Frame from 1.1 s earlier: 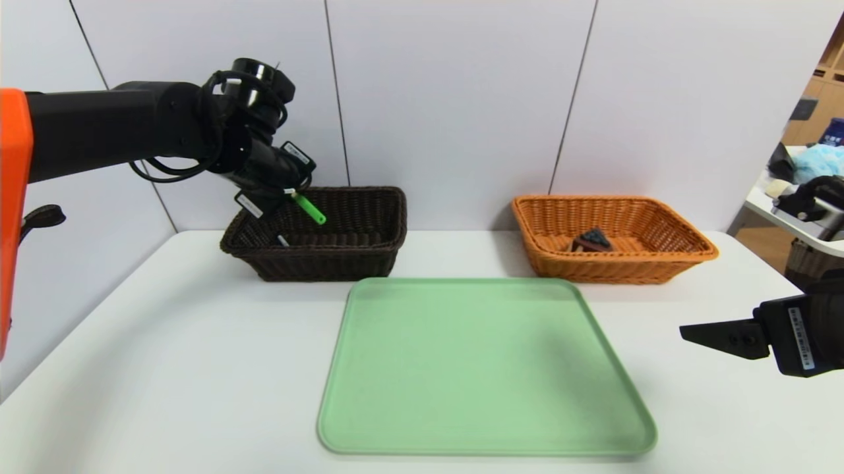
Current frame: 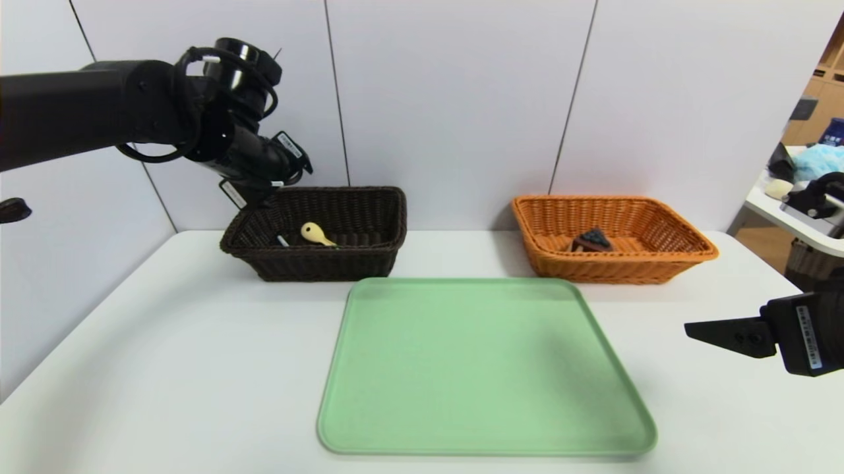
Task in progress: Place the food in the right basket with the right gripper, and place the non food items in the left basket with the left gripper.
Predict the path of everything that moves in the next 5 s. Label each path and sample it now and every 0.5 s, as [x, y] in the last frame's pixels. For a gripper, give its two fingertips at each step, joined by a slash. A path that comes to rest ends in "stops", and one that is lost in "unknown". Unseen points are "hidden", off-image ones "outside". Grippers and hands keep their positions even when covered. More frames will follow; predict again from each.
robot's left gripper: [270, 202]/[306, 171] [199, 137]/[266, 129] [119, 99]/[209, 109] [17, 116]/[129, 118] outside outside outside outside outside outside outside
robot's right gripper: [693, 338]/[770, 320] [699, 334]/[777, 317] [741, 334]/[824, 316] [802, 360]/outside outside outside outside outside outside outside outside

